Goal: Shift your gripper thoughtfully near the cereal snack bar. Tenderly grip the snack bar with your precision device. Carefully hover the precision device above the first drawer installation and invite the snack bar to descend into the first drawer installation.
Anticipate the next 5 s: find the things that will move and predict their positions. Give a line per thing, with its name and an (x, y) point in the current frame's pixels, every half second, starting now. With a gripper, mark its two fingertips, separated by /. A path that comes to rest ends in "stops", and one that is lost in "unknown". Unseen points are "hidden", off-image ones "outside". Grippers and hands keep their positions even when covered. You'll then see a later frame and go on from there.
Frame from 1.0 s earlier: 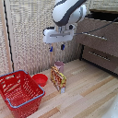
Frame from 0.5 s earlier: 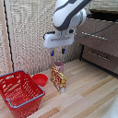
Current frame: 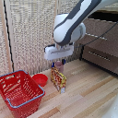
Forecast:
yellow cereal snack box: (58, 79) (58, 79) (58, 80) (59, 78) (60, 70) (60, 54) (59, 37) (60, 22) hidden hidden hidden
gripper: (63, 63)/(54, 66) (63, 73)/(54, 76) (62, 76)/(54, 79) (60, 76)/(57, 77) (61, 67)/(59, 68) (60, 51)/(57, 52) (59, 34)/(57, 34) (61, 15)/(58, 15) outside outside outside

